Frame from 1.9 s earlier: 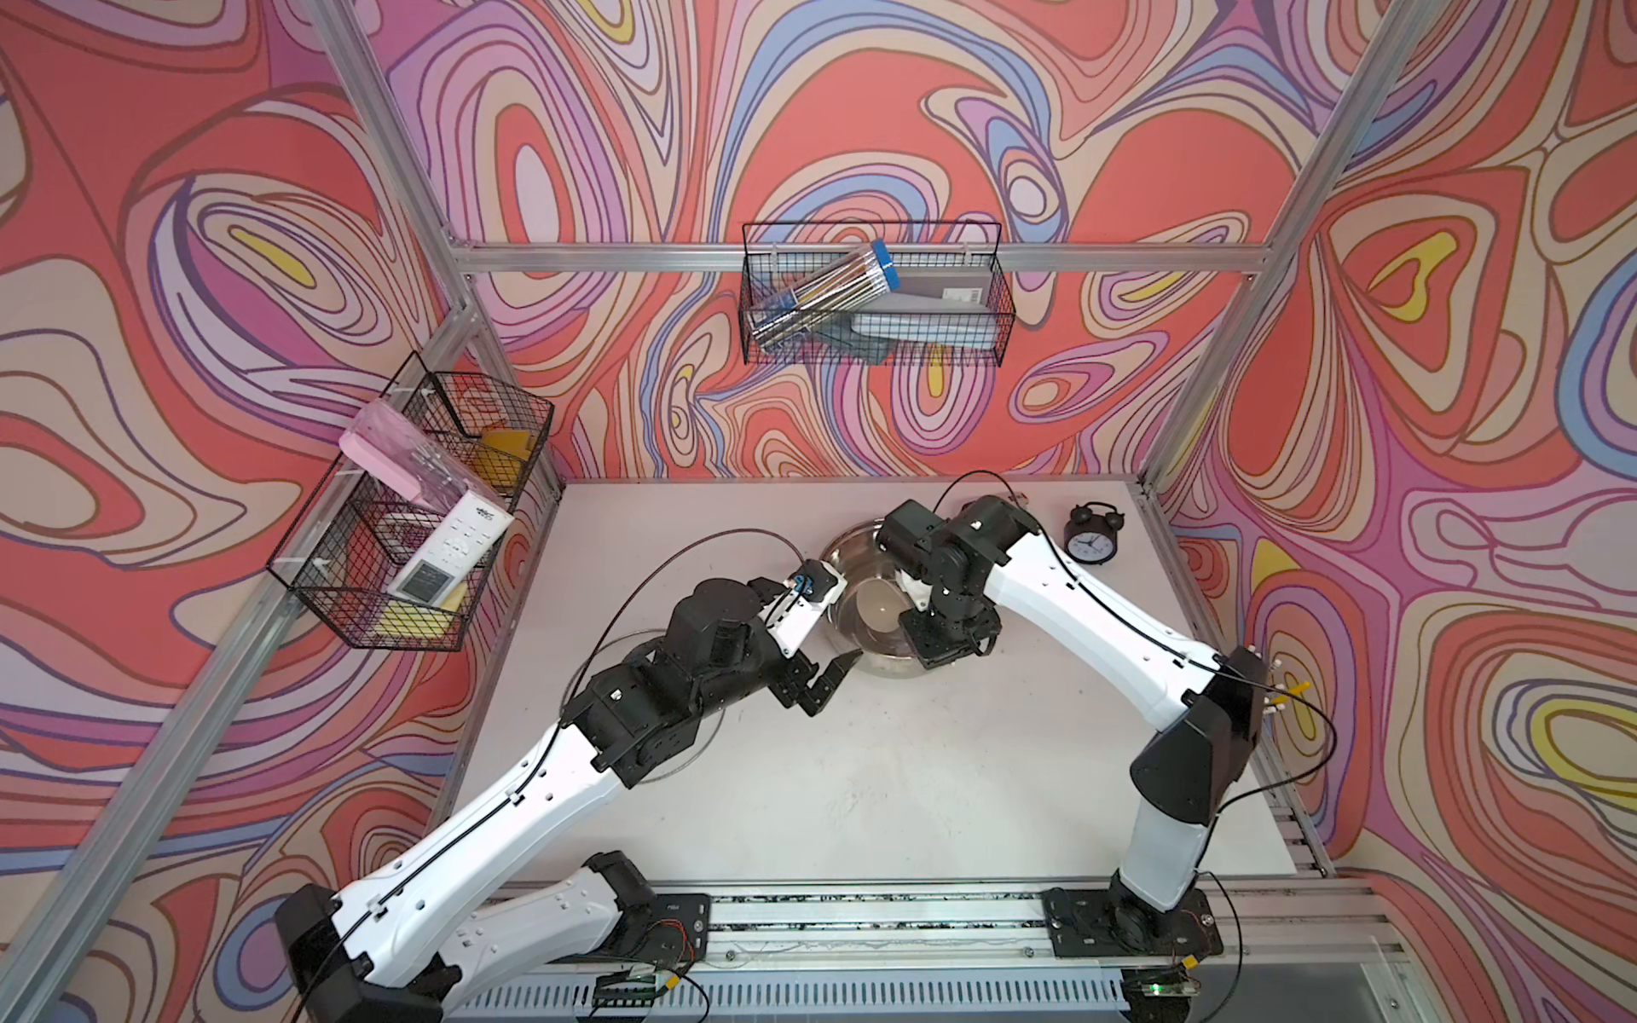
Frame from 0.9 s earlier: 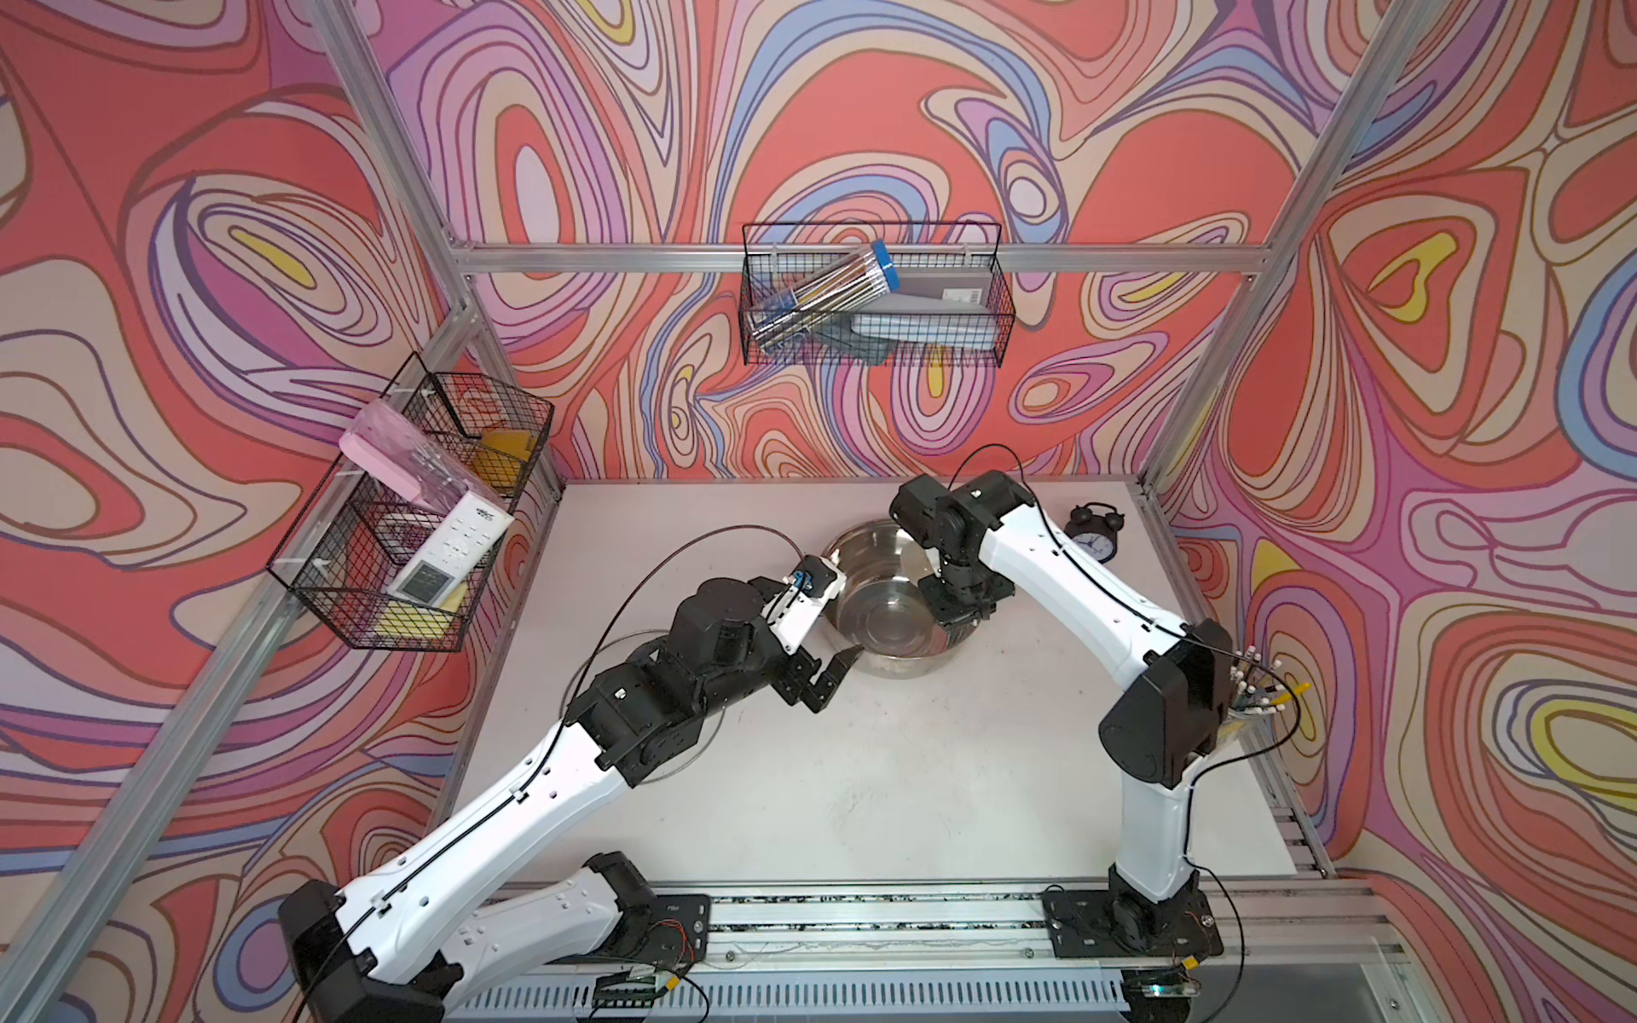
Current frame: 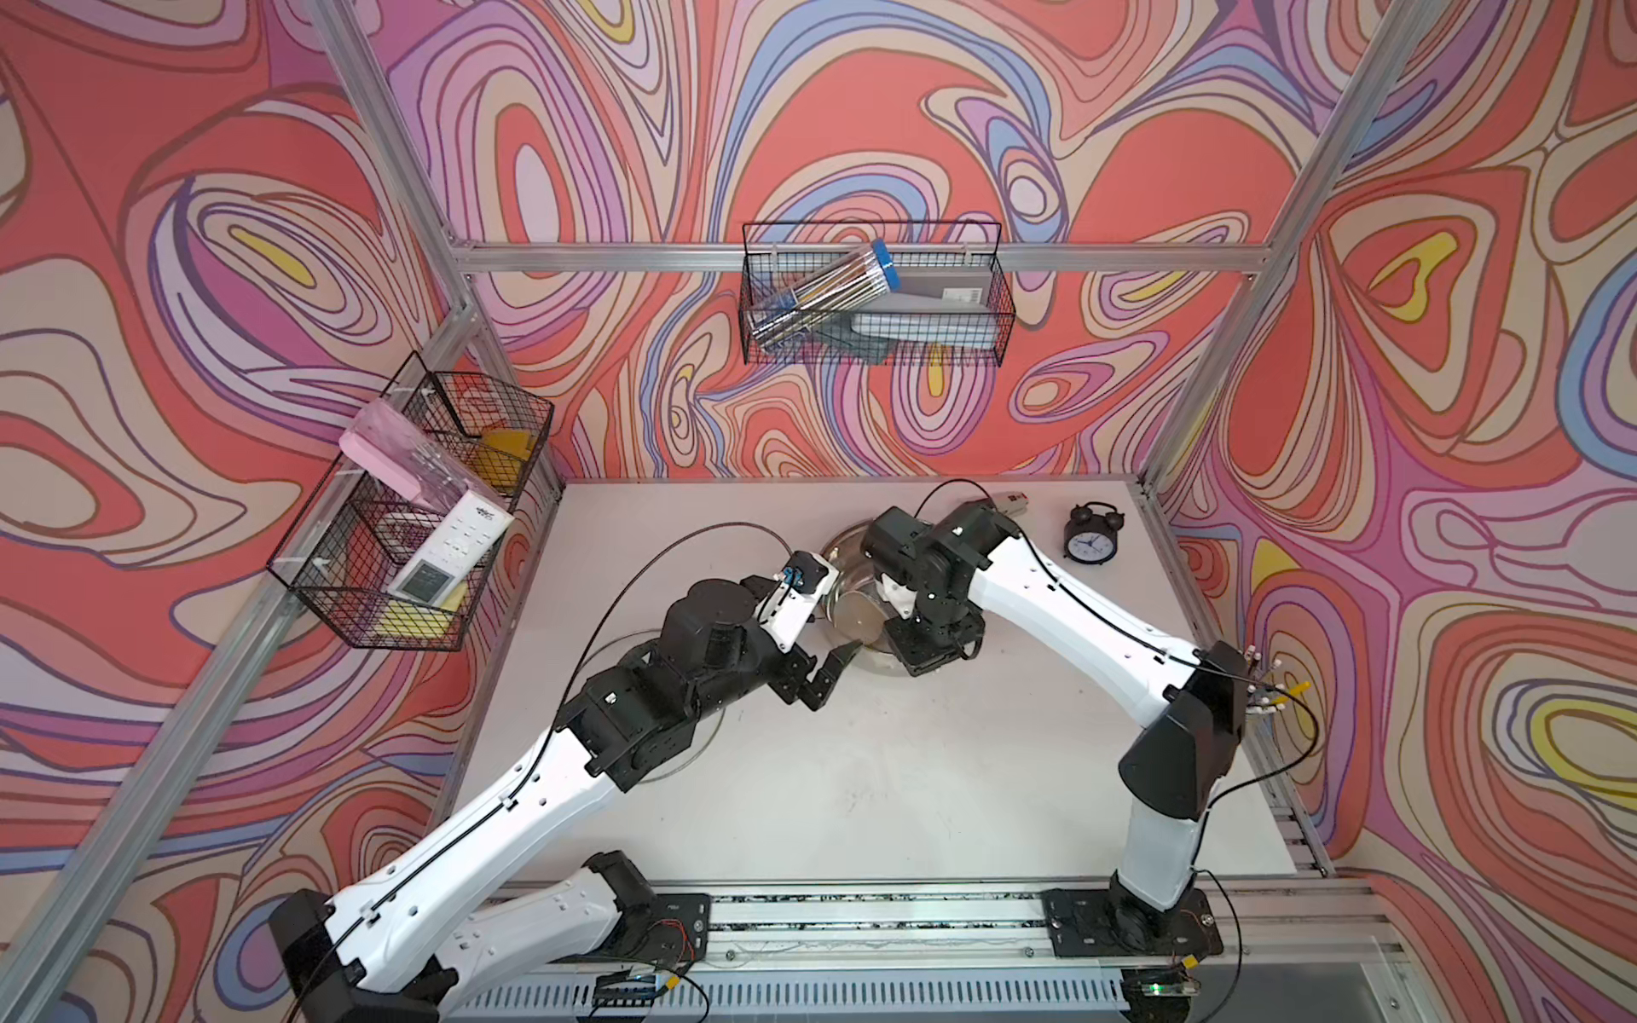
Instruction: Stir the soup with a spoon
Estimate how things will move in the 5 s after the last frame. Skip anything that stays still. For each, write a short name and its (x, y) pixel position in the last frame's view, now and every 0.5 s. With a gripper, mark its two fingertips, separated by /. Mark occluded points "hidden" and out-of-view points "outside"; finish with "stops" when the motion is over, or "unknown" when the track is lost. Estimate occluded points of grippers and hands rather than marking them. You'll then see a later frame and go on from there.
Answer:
cream plastic ladle: (885, 624) (926, 624) (925, 587) (892, 604) (917, 617) (919, 604) (885, 583) (915, 615) (908, 601) (893, 575) (893, 627)
robot's right gripper: (920, 669)/(925, 667) (975, 671)/(980, 669) (955, 628)/(959, 626) (913, 642)/(918, 640) (955, 673)/(960, 671) (966, 633)/(971, 631) (913, 626)/(917, 625) (946, 669)/(950, 667) (967, 629)/(972, 627) (915, 621)/(920, 620) (923, 671)/(928, 669)

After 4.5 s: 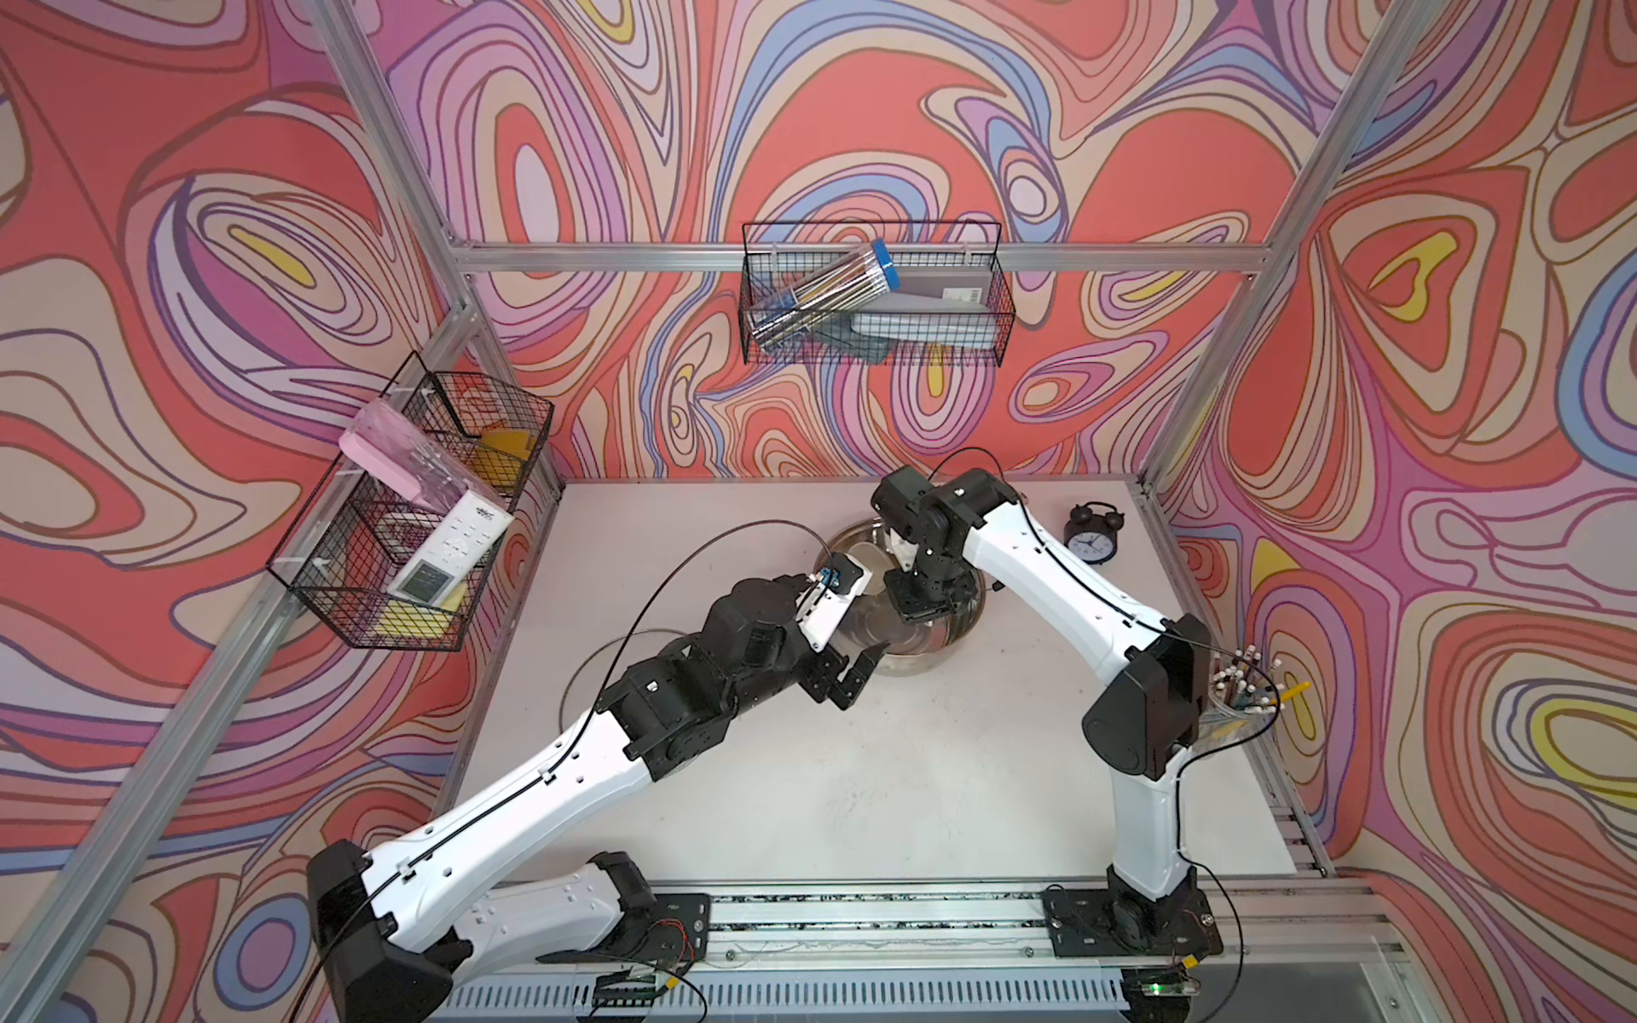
cream plastic ladle: (893, 575) (893, 627) (946, 598) (900, 584) (894, 614) (901, 623) (897, 608) (893, 593) (851, 608) (833, 644) (831, 696)
robot's left gripper: (828, 593)/(887, 648) (829, 593)/(887, 648) (828, 593)/(887, 647) (819, 591)/(880, 643) (819, 594)/(880, 646) (819, 598)/(880, 651) (792, 597)/(857, 648) (782, 602)/(848, 652) (766, 582)/(838, 627) (726, 571)/(804, 613) (740, 588)/(815, 628)
robot's right gripper: (915, 621)/(920, 620) (923, 671)/(928, 669) (975, 647)/(980, 646) (925, 620)/(930, 618) (908, 673)/(913, 671) (970, 666)/(975, 665) (931, 621)/(936, 620) (919, 639)/(924, 638) (914, 611)/(918, 610) (881, 756)/(884, 756) (864, 766)/(867, 765)

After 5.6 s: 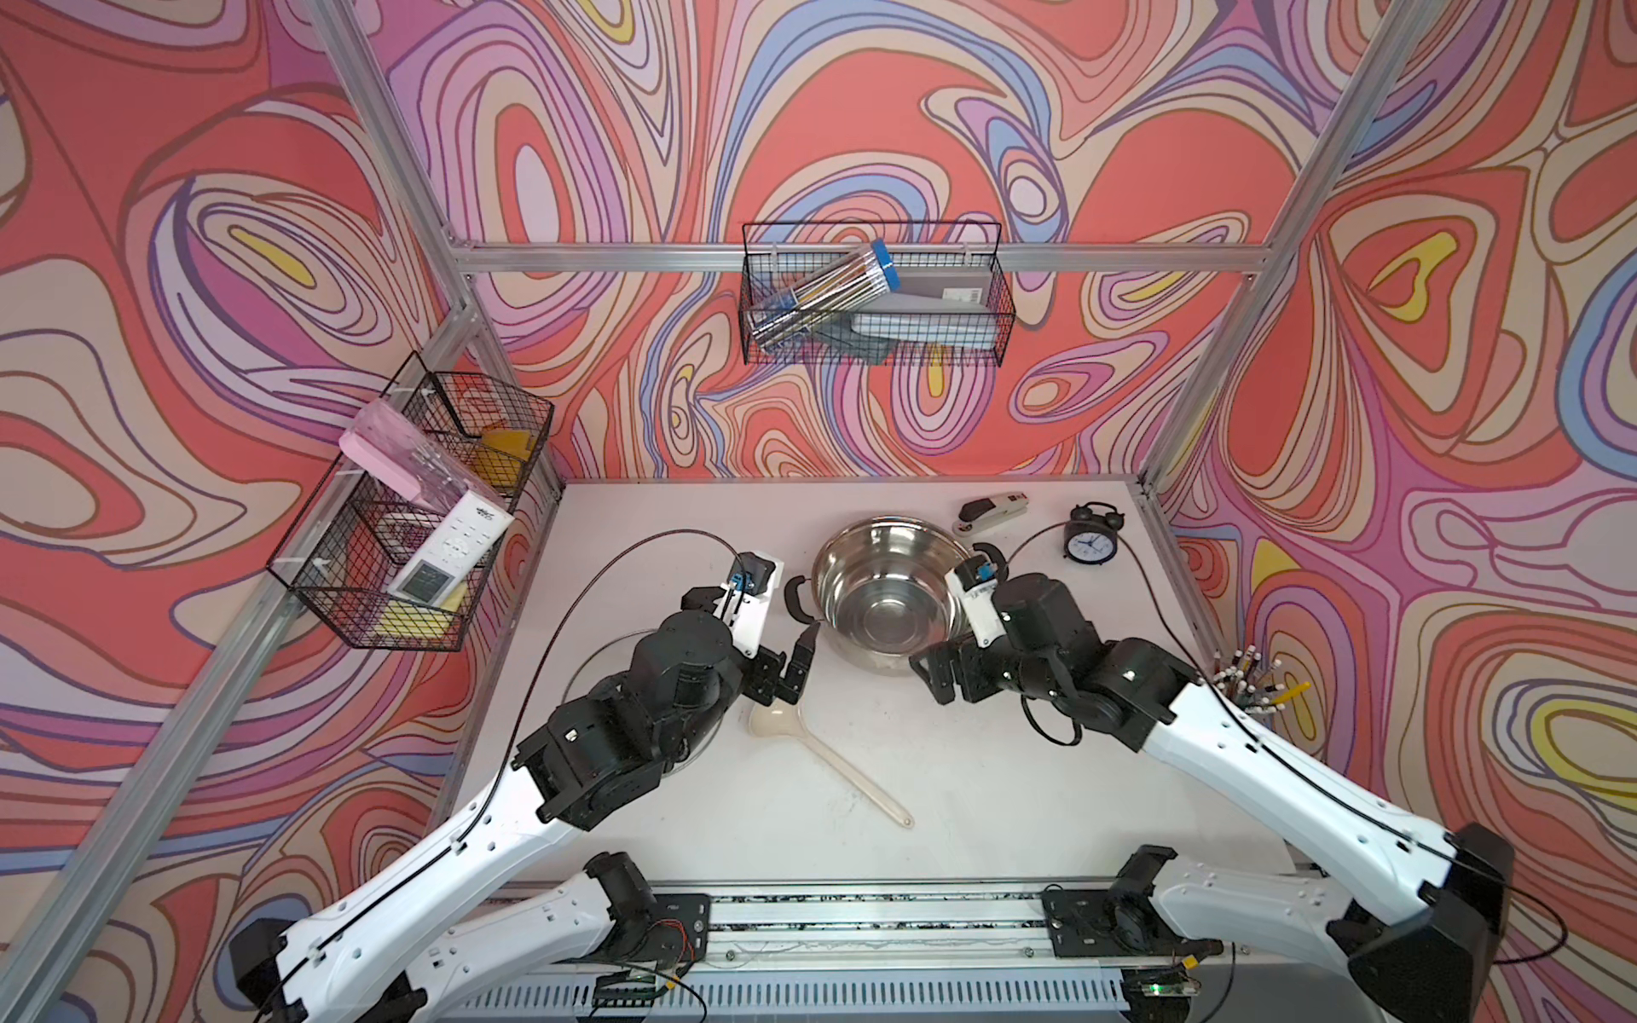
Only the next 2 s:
robot's left gripper: (742, 589)/(817, 626) (629, 588)/(703, 587) (621, 649)/(686, 646) (624, 625)/(687, 622) (630, 621)/(693, 620)
robot's right gripper: (915, 662)/(973, 637) (1010, 555)/(1075, 559) (1033, 600)/(1095, 605) stops

